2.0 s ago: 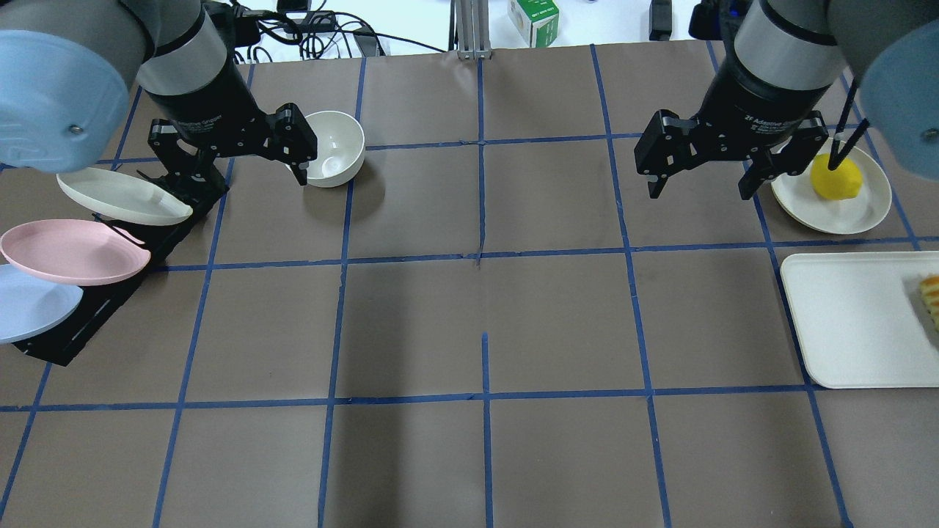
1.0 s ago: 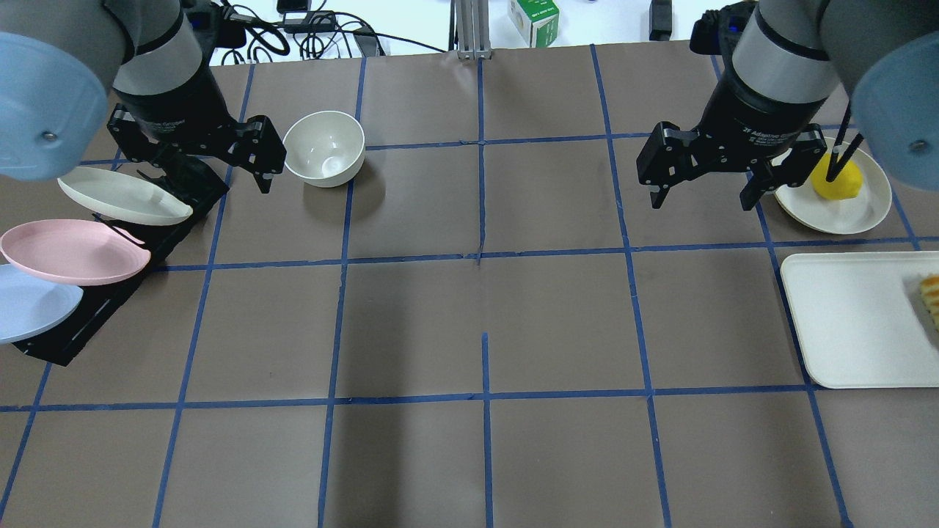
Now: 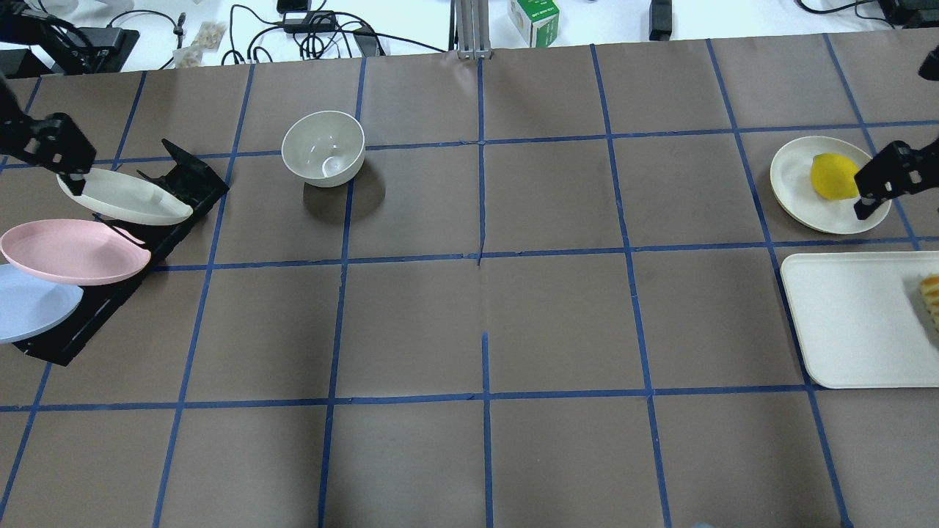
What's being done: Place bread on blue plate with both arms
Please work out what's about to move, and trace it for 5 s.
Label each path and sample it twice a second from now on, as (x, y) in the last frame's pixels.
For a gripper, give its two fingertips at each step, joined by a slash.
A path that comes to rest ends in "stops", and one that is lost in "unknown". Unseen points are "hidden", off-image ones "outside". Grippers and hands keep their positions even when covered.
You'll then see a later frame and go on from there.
striped bread loaf: (935, 302) (935, 302) (935, 302) (935, 302) (935, 302) (935, 301) (935, 294) (913, 249) (887, 208) (838, 196) (815, 190)
robot's left gripper: outside/(74, 198) outside outside outside outside outside outside outside outside outside outside
robot's right gripper: (863, 213)/outside outside outside outside outside outside outside outside (877, 204)/(885, 203) (822, 190)/(830, 189) (812, 186)/(820, 185)

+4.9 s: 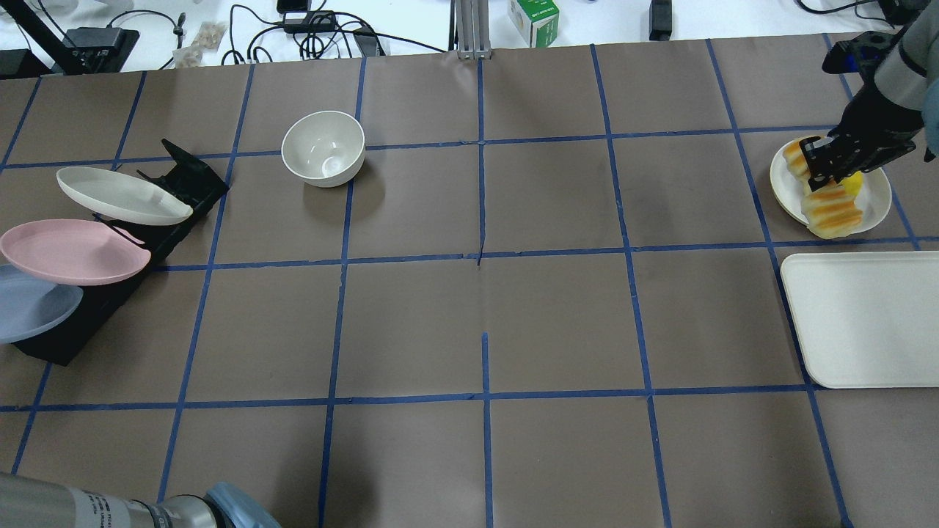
blue plate: (16, 304) (17, 305) (13, 302) hidden hidden (0, 246) (38, 207) (146, 168) (287, 168) (370, 182) (412, 201)
striped bread loaf: (823, 191) (771, 187) (718, 194) (685, 201) (651, 208) (646, 211) (651, 212) (656, 213) stops
robot's left gripper: outside outside outside outside outside outside outside (69, 180)/(69, 180) (236, 184)/(236, 184) (349, 201)/(349, 201) (404, 222)/(404, 222)
robot's right gripper: (814, 187)/(823, 186) (761, 182)/(769, 182) (710, 187)/(719, 187) (659, 197)/(668, 197) (639, 203)/(648, 203) (641, 204)/(650, 205) (643, 206)/(652, 206) (649, 206)/(658, 206) (656, 203)/(664, 204) stops

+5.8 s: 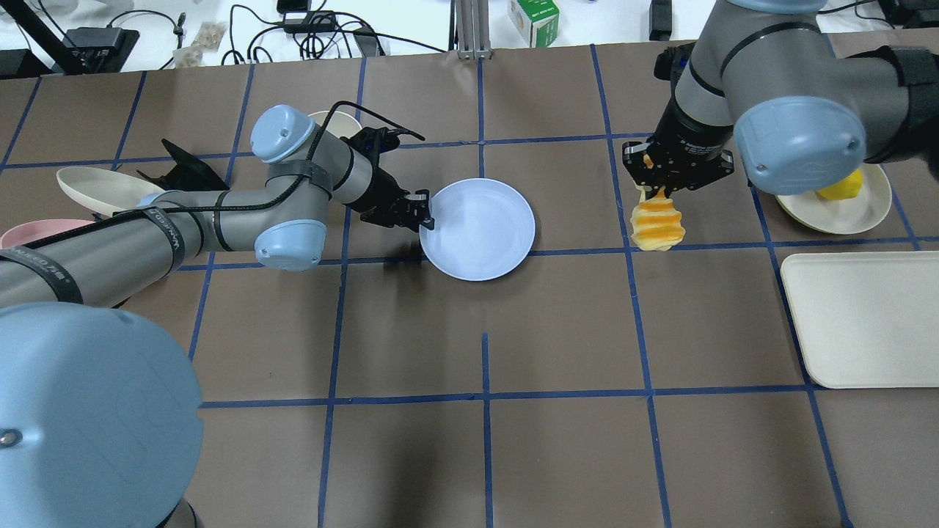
striped bread loaf: (654, 207) (629, 192) (551, 188) (523, 204) (496, 220) (475, 232) (479, 232) stops
robot's left gripper: (428, 231)/(430, 230) (398, 211)/(439, 198) (362, 174)/(409, 155) (286, 176)/(348, 159) (239, 152)/(311, 138) (225, 149)/(300, 136) (222, 152)/(297, 144) (219, 157)/(294, 149) stops
robot's right gripper: (650, 200)/(658, 201) (629, 182)/(638, 183) (547, 182)/(555, 183) (492, 204)/(499, 204) (477, 220)/(483, 221) (472, 233)/(478, 234) (467, 237)/(478, 238) (448, 228)/(496, 232) (447, 215)/(498, 220) (493, 179)/(550, 186) (595, 149)/(667, 158)

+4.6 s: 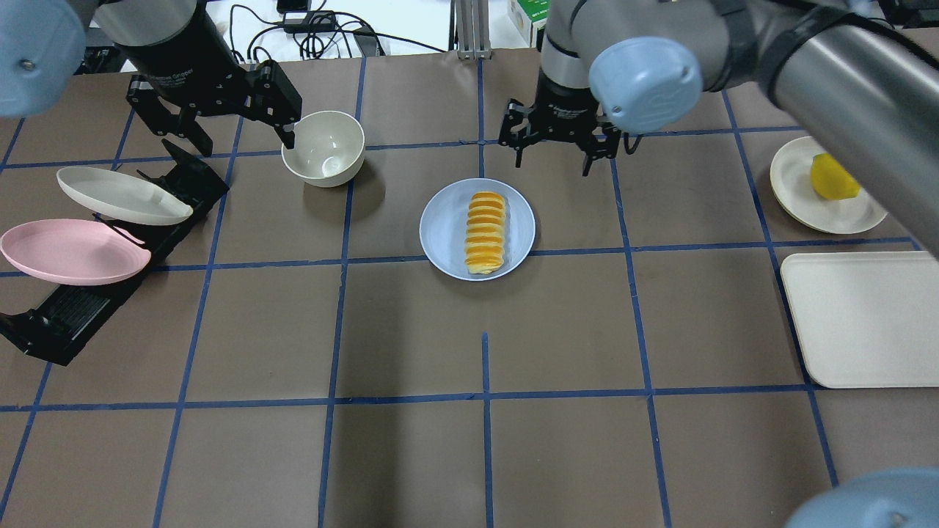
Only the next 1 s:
robot's right gripper: (518, 169)/(579, 176) (620, 148)/(695, 157) (642, 153)/(722, 163)

